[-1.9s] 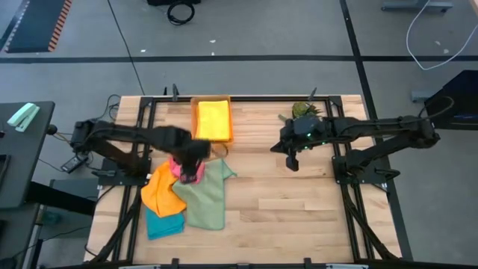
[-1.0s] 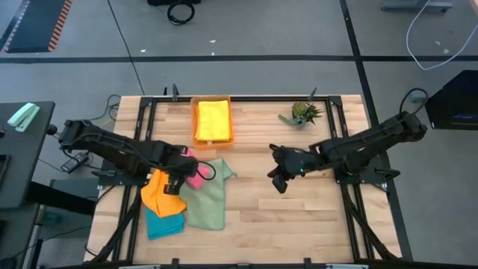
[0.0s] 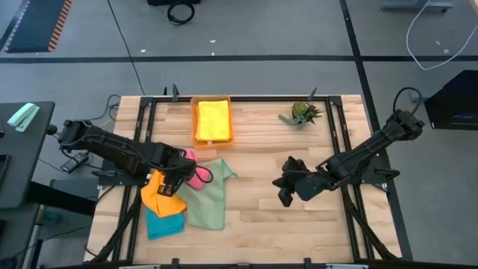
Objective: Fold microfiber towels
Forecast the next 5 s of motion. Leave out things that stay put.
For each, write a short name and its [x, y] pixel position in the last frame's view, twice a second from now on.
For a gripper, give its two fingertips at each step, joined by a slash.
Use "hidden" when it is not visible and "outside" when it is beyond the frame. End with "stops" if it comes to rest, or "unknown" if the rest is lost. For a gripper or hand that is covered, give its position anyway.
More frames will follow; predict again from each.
pink microfiber towel: [190, 170] [197, 173] [239, 169] [255, 180] [249, 191] [248, 193] [255, 195] [269, 163] [274, 162] [272, 183] [270, 204]
robot's left gripper: [179, 175]/[178, 180] [193, 169]/[193, 169] [231, 148]/[231, 148] [243, 193]/[243, 193] [228, 210]/[228, 211] [223, 217]/[224, 217] [230, 210]/[230, 211] [251, 146]/[251, 146] [236, 196]/[236, 196] [231, 201]/[232, 209] [229, 182]/[233, 188]
robot's right gripper: [273, 183]/[273, 182] [280, 182]/[280, 182] [297, 175]/[297, 175] [299, 199]/[299, 198] [272, 188]/[274, 185] [269, 183]/[273, 177] [276, 186]/[276, 186] [301, 134]/[301, 134] [298, 197]/[298, 197] [304, 225]/[306, 224] [299, 183]/[304, 181]

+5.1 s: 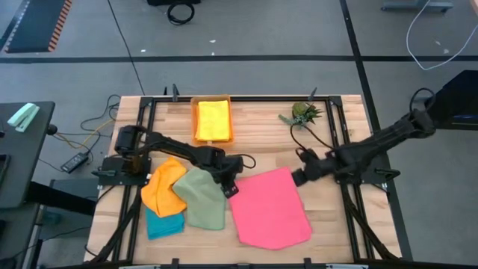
pink microfiber towel: [270, 208] [270, 208] [270, 208] [273, 187] [276, 153] [269, 170] [272, 215] [282, 185] [283, 186] [285, 187] [287, 186]
robot's left gripper: [227, 182]/[231, 188] [229, 182]/[232, 186] [231, 184]/[231, 185] [242, 169]/[243, 169] [244, 140]/[244, 140] [235, 182]/[235, 182] [236, 200]/[236, 200] [246, 165]/[246, 166] [251, 184]/[251, 184] [257, 200]/[257, 201] [258, 202]/[259, 205]
robot's right gripper: [293, 178]/[299, 175] [286, 170]/[293, 167] [284, 168]/[285, 167] [289, 160]/[289, 160] [308, 142]/[308, 141] [307, 178]/[307, 178] [311, 199]/[311, 199] [310, 153]/[310, 153] [312, 171]/[312, 171] [316, 172]/[316, 172] [318, 175]/[318, 174]

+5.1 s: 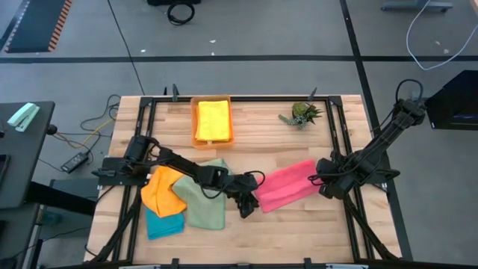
pink microfiber towel: [288, 186] [288, 186] [288, 187] [283, 188] [276, 190] [270, 191] stops
robot's left gripper: [258, 202]/[259, 205] [261, 182]/[264, 186] [259, 181]/[259, 181] [248, 204]/[249, 204] [256, 195]/[256, 195] [259, 187]/[259, 187] [256, 187]/[256, 187] stops
robot's right gripper: [317, 176]/[318, 174] [320, 183]/[322, 178] [303, 174]/[303, 174] [286, 172]/[286, 172] [272, 172]/[272, 172] [266, 205]/[266, 205] [271, 210]/[271, 210] [263, 204]/[263, 204] [277, 215]/[277, 215] [283, 183]/[283, 183] [286, 170]/[286, 170]

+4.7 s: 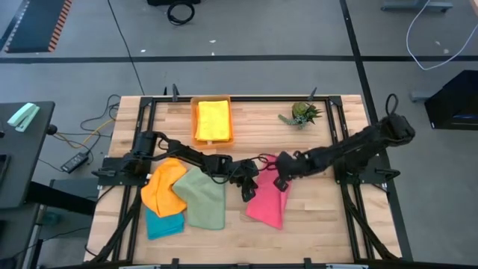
robot's left gripper: [255, 188]/[255, 188] [255, 189]/[255, 189] [255, 188]/[255, 189] [256, 184]/[257, 187] [249, 203]/[250, 213] [272, 216]/[271, 225] [282, 225]/[281, 234] [278, 227]/[277, 236] [276, 225]/[275, 232] [275, 226]/[274, 233] [274, 230]/[273, 232]
robot's right gripper: [279, 173]/[279, 173] [293, 166]/[293, 166] [289, 159]/[289, 159] [293, 161]/[293, 161] [298, 165]/[298, 165] [298, 167]/[301, 165] [300, 167]/[304, 164] [297, 166]/[301, 164] [297, 172]/[300, 170] stops

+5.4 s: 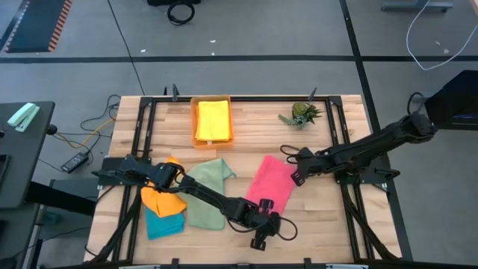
robot's left gripper: [273, 227]/[273, 227] [269, 219]/[269, 219] [251, 201]/[251, 201] [232, 186]/[232, 186] [231, 199]/[231, 199] [259, 217]/[259, 217] [261, 220]/[261, 220] [263, 220]/[263, 220] [265, 226]/[265, 227] [267, 228]/[268, 229] [266, 221]/[267, 229]
robot's right gripper: [297, 170]/[298, 170] [298, 166]/[298, 166] [281, 157]/[281, 157] [259, 143]/[259, 143] [269, 148]/[269, 148] [288, 161]/[288, 161] [290, 163]/[290, 163] stops

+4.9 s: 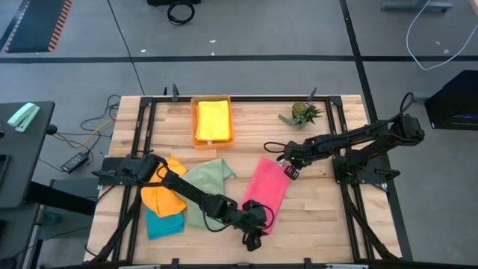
robot's left gripper: [266, 225]/[268, 233] [253, 199]/[253, 203] [246, 209]/[246, 209] [243, 221]/[243, 222] [245, 206]/[245, 207] stops
robot's right gripper: [292, 163]/[292, 163] [291, 166]/[291, 166] [284, 183]/[284, 183] [275, 165]/[275, 165] [273, 219]/[273, 219] [267, 239]/[266, 233] [268, 238]/[267, 231] [268, 237]/[267, 232] [268, 236]/[268, 233] [272, 235]/[271, 233] [272, 235]/[272, 233]

